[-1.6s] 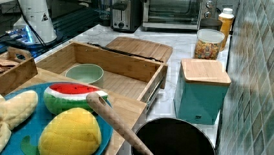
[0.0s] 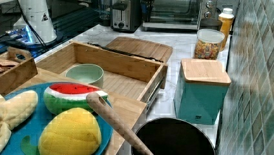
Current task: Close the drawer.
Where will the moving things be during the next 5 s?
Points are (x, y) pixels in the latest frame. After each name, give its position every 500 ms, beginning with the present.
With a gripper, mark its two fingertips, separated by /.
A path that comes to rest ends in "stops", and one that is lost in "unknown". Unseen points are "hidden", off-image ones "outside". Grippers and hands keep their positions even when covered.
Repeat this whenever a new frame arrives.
wooden drawer with black handle: (103, 74) (103, 74) (103, 74) (103, 74) (102, 74) (102, 74) (91, 83) (78, 95) (66, 105) stops
robot gripper: (147, 12)/(149, 12) (148, 27)/(151, 27) (143, 38)/(146, 38) (136, 48)/(139, 48) (130, 54)/(133, 54) (125, 54)/(128, 55) (115, 63)/(119, 64) (104, 74)/(108, 75) (91, 86)/(95, 87) (94, 87)/(98, 88) (96, 87)/(100, 88)

